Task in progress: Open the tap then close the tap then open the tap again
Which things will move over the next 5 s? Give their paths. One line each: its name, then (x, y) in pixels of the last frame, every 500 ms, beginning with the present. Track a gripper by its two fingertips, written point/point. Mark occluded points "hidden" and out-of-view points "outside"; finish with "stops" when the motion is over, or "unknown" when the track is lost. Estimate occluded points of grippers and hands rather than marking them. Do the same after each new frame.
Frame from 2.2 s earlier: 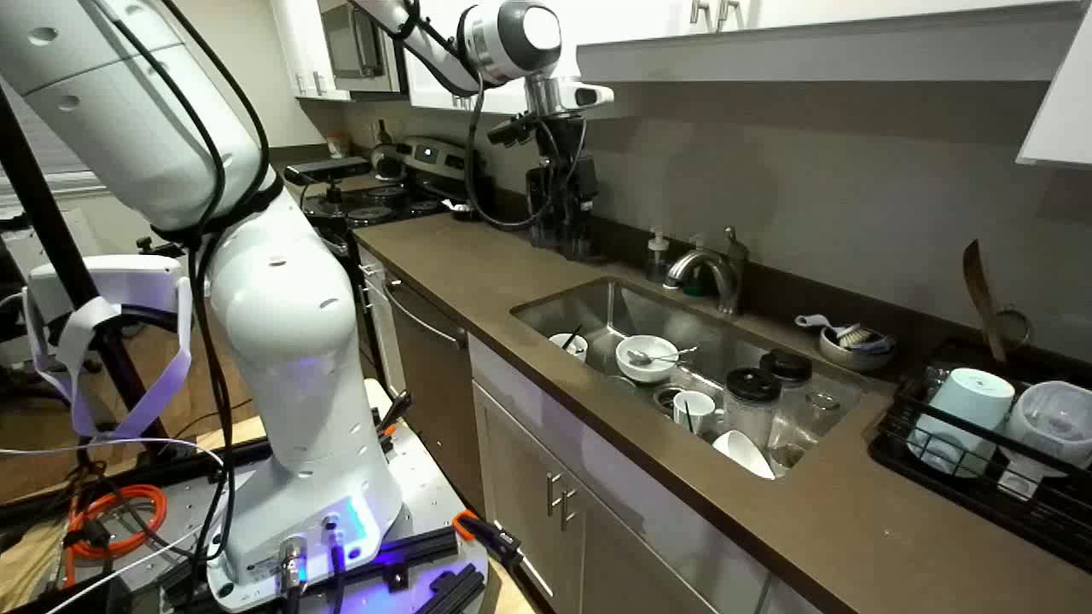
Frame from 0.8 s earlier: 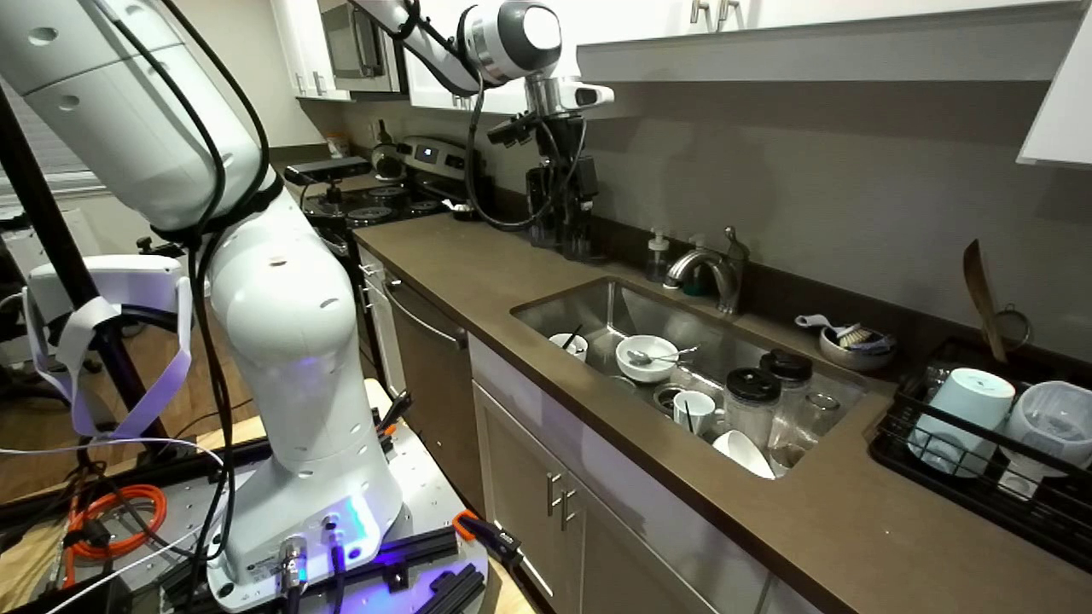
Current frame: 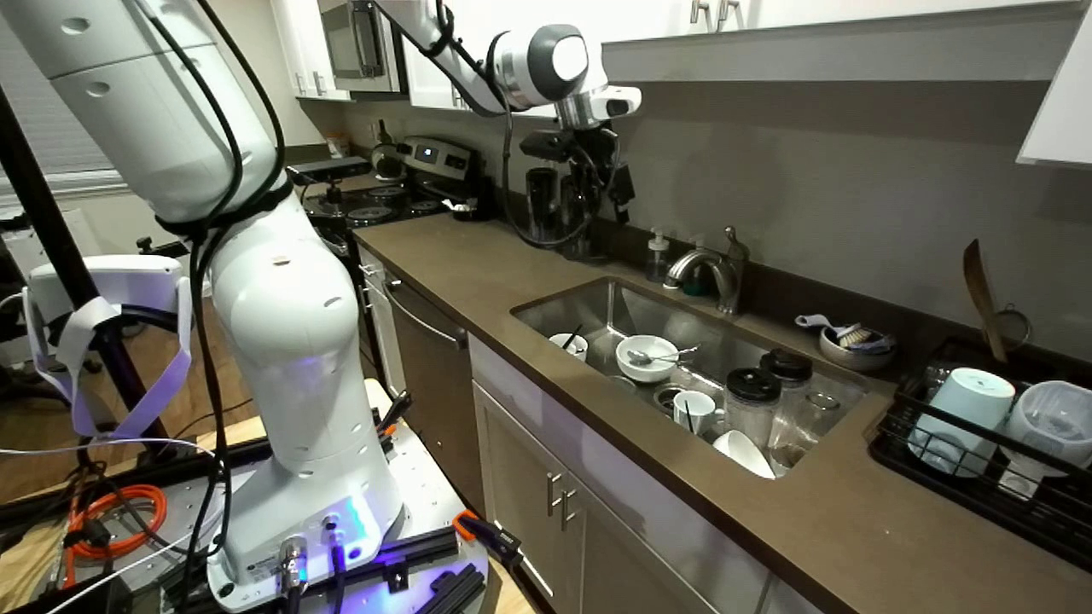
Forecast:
gripper: (623, 223)/(597, 213) (649, 229)/(619, 217) (669, 222)/(641, 213) (698, 217)/(674, 211) (703, 222)/(689, 218) (705, 230)/(697, 228) (708, 238)/(703, 237) (716, 239)/(712, 238) (730, 237)/(730, 237) (737, 239)/(736, 239) (742, 232)/(741, 231)

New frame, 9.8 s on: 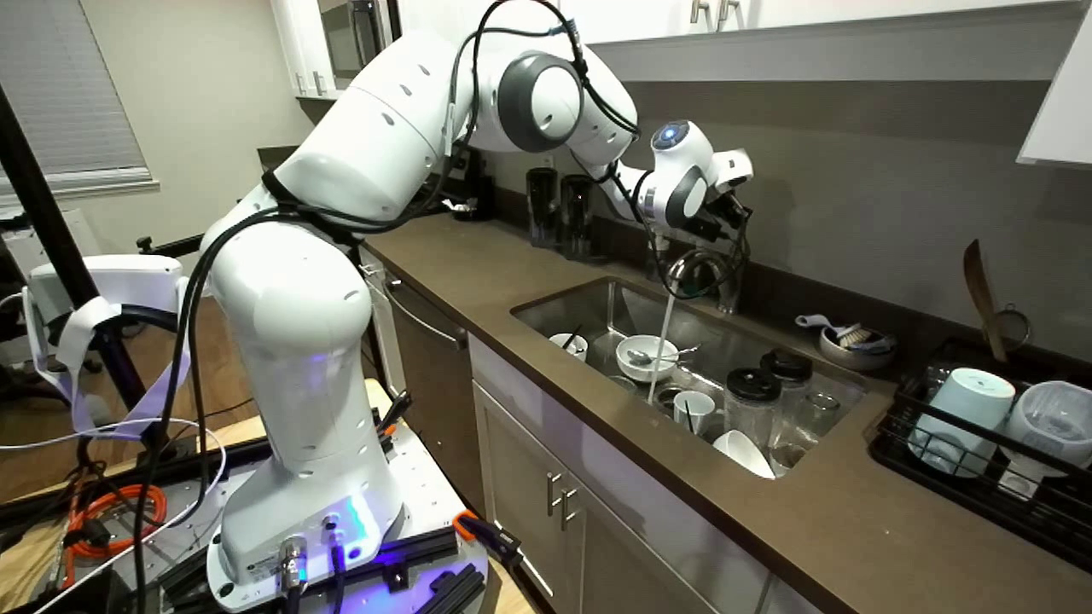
gripper: (738, 225)/(738, 225) (739, 222)/(738, 222) (743, 213)/(743, 213) (753, 209)/(753, 209) (747, 214)/(747, 213) (738, 219)/(738, 219) (731, 223)/(731, 223) (734, 214)/(734, 214) (746, 194)/(746, 193) (750, 187)/(750, 187) (747, 201)/(746, 201)

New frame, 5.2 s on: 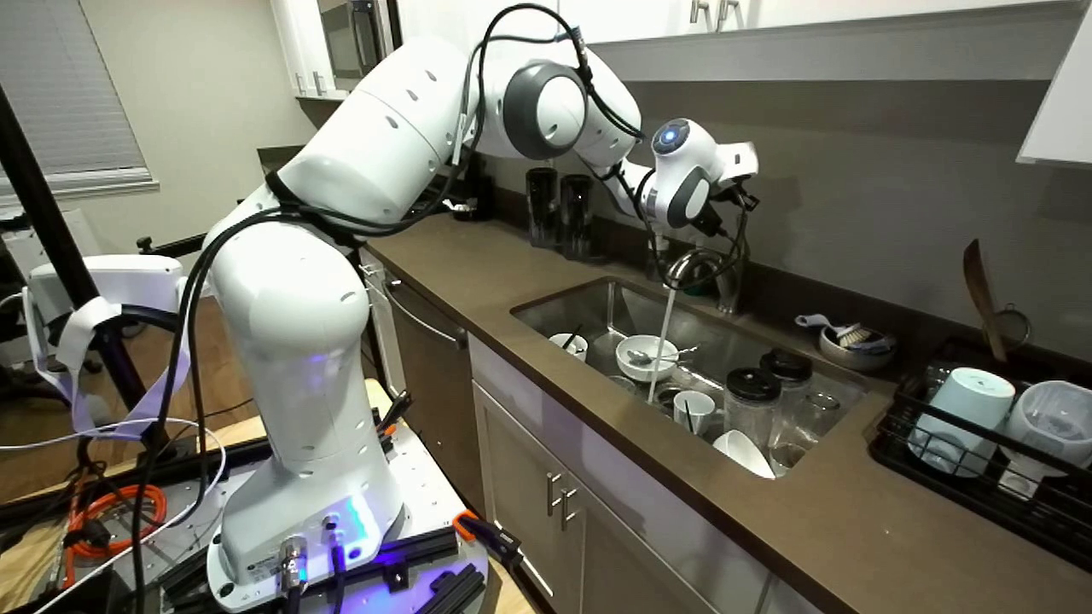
gripper: (748, 206)/(748, 206) (745, 208)/(745, 208) (744, 209)/(743, 209) (749, 210)/(749, 210) (749, 211)/(749, 210) (749, 211)/(749, 211) (748, 211)/(748, 211) (744, 214)/(744, 213) (738, 220)/(738, 220) stops

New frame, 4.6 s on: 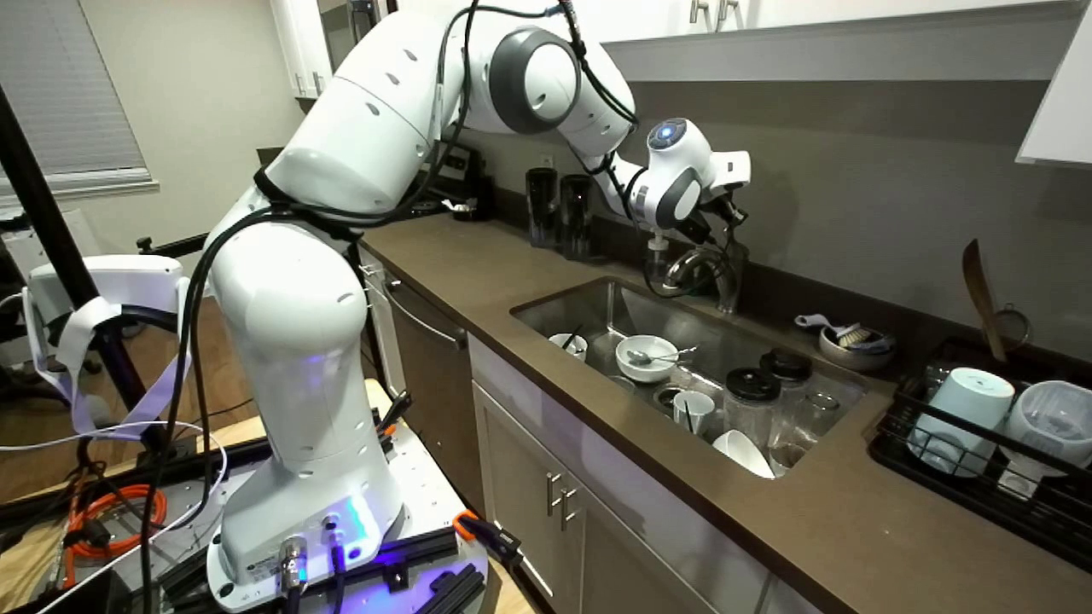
gripper: (735, 224)/(735, 224) (737, 223)/(737, 223) (751, 222)/(751, 222) (749, 219)/(749, 219) (744, 226)/(744, 226) (729, 241)/(729, 241) (714, 243)/(714, 243) (711, 234)/(710, 234) (725, 227)/(725, 227) (723, 233)/(723, 233) (718, 239)/(717, 239)

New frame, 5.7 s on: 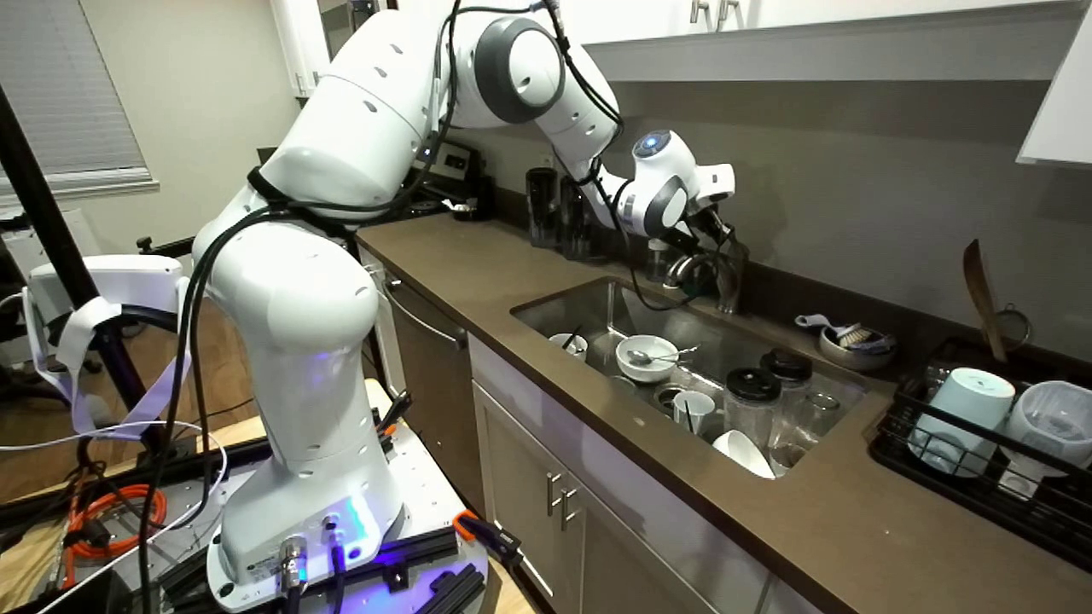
gripper: (722, 241)/(722, 241) (728, 241)/(728, 241) (726, 241)/(726, 241) (726, 239)/(726, 239) (732, 215)/(732, 215) (734, 198)/(734, 198) (728, 209)/(728, 209) (733, 215)/(733, 215) (731, 218)/(731, 218) (724, 226)/(723, 226) (727, 228)/(727, 228)

